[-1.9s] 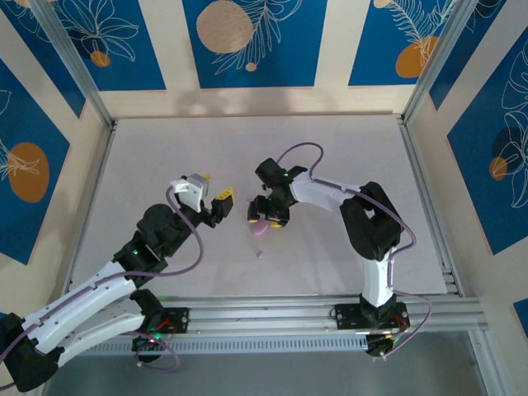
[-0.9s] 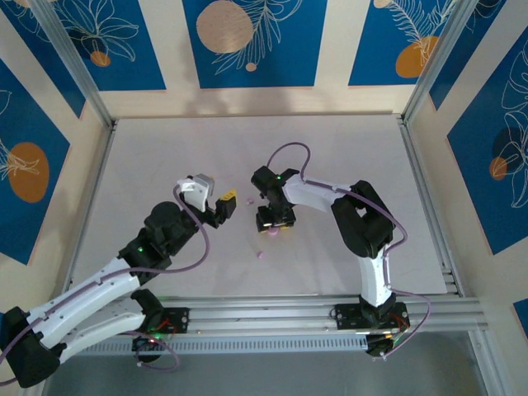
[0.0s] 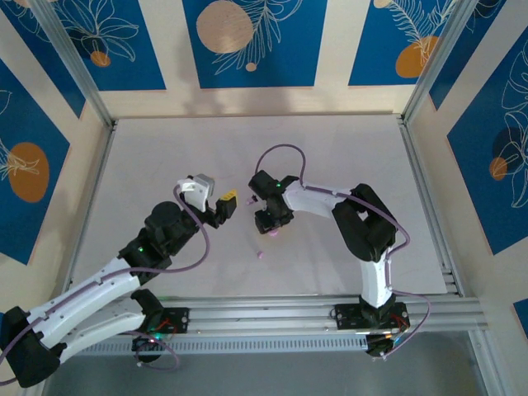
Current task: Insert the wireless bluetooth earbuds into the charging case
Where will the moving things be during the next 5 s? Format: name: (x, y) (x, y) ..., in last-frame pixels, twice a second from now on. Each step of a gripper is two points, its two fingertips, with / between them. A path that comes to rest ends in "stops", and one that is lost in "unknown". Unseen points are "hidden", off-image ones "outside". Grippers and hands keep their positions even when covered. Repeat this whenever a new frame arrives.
purple charging case: (273, 229) hidden (271, 200) (269, 198) (268, 197) hidden hidden hidden (275, 193) stops
robot's left gripper: (214, 179)/(234, 190) (217, 180)/(236, 189) (258, 186)/(269, 200) (264, 189)/(271, 196) (266, 188)/(271, 193) (267, 187)/(275, 194) (267, 191)/(271, 194) (269, 189)/(274, 192) (269, 185)/(273, 188) stops
robot's right gripper: (265, 229)/(275, 224) (262, 212)/(270, 204) (262, 207)/(267, 194) (260, 206)/(265, 193) (261, 204)/(266, 191) (261, 201)/(267, 188) (260, 201)/(266, 188) (266, 202)/(275, 184) (269, 201)/(277, 183) (269, 200)/(277, 182) (268, 200)/(272, 188)

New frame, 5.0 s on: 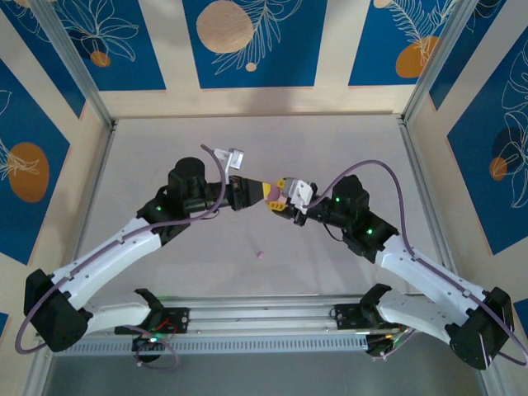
purple charging case: (271, 193) (266, 196) (264, 204) (266, 204) (266, 202) (267, 205) (267, 204) (267, 203) stops
robot's left gripper: (265, 185)/(270, 186) (257, 188)/(265, 202) (261, 199)/(265, 215) (263, 204)/(265, 215) (264, 204)/(266, 214) (264, 206)/(266, 216) (265, 206)/(267, 215) (265, 202)/(268, 217) (269, 200)/(272, 217) stops
robot's right gripper: (268, 200)/(273, 187) (268, 206)/(270, 194) (267, 214)/(267, 203) (269, 217)/(268, 206) (271, 206)/(270, 194) (271, 197)/(271, 189) (268, 198)/(268, 193) (267, 196)/(267, 193) stops

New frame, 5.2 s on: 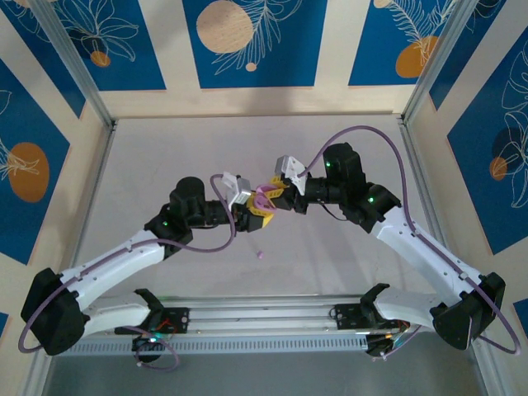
purple charging case: (265, 198) (261, 199) (244, 191) (241, 191) (238, 191) stops
robot's left gripper: (270, 203)/(272, 213) (265, 203)/(268, 213) (250, 193)/(255, 203) (243, 192)/(249, 202) stops
robot's right gripper: (265, 195)/(267, 187) (271, 173)/(279, 156) (278, 166)/(286, 166) (251, 200)/(261, 202) (244, 203)/(255, 206) (244, 200)/(254, 203) (244, 198)/(251, 199) (240, 199)/(246, 199) (239, 201)/(245, 200) stops

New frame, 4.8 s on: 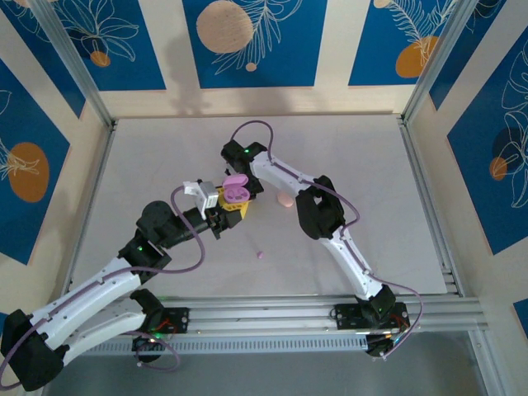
purple charging case: (236, 190) (233, 187) (235, 186) (238, 187) (243, 187) (250, 187) (253, 187) (253, 188) (252, 187) stops
purple earbud: hidden (265, 181) (271, 181) (273, 180) (276, 180) (277, 183) (266, 191) (263, 193) (261, 192) stops
robot's left gripper: (241, 192)/(247, 201) (239, 190)/(245, 199) (240, 190)/(246, 198) (242, 190)/(248, 199) (245, 189)/(252, 198) (254, 188)/(260, 197) stops
robot's right gripper: (240, 203)/(244, 202) (259, 176)/(262, 177) (267, 175)/(268, 178) (269, 173)/(270, 176) (273, 171)/(274, 174) (273, 177)/(274, 178) (264, 185)/(264, 185) (260, 186)/(260, 186) (258, 185)/(259, 185) stops

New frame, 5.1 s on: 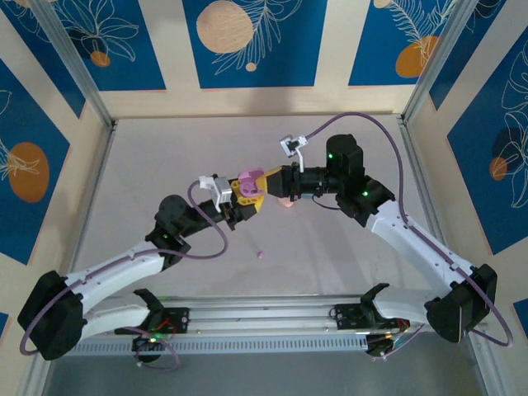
purple charging case: (251, 183) (252, 183) (252, 183) (252, 184) (252, 184) (252, 185) (252, 185) (249, 184) (246, 184) (238, 191) (228, 204)
purple earbud: (257, 189) (258, 189) (258, 189) (258, 191) (258, 191) (258, 191) (258, 190) (255, 189) (251, 188) (244, 196) (235, 208)
robot's left gripper: (258, 186)/(263, 196) (259, 185)/(263, 195) (259, 186)/(264, 195) (259, 186)/(264, 196) (258, 186)/(263, 196) (258, 187)/(263, 197) (258, 187)/(263, 197) (256, 186)/(261, 196) (252, 185)/(257, 195) (246, 193)/(251, 203) (233, 206)/(238, 216)
robot's right gripper: (257, 182)/(259, 180) (258, 182)/(260, 180) (257, 184)/(260, 181) (256, 185)/(262, 180) (258, 183)/(264, 180) (258, 183)/(262, 181) (260, 183)/(266, 180) (276, 179)/(281, 177) (303, 195)/(309, 199) (274, 239)/(282, 243) (264, 252)/(273, 256)

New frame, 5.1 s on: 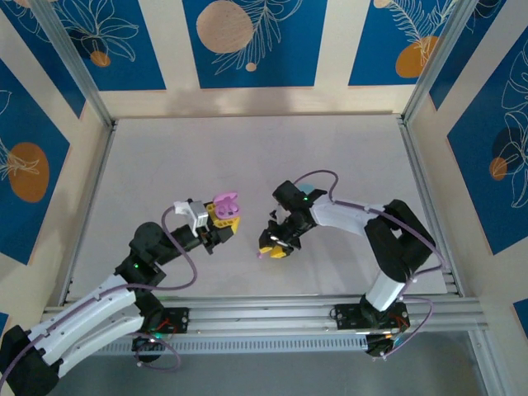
purple earbud: (260, 255) (260, 255) (263, 254) hidden hidden (271, 249) stops
robot's right gripper: (261, 252)/(270, 255) (253, 254)/(265, 255) (257, 258)/(269, 256) (268, 251)/(278, 249) (273, 251)/(281, 248) (282, 247)/(291, 245) (268, 246)/(279, 247) (265, 247)/(277, 249) (265, 246)/(275, 247) stops

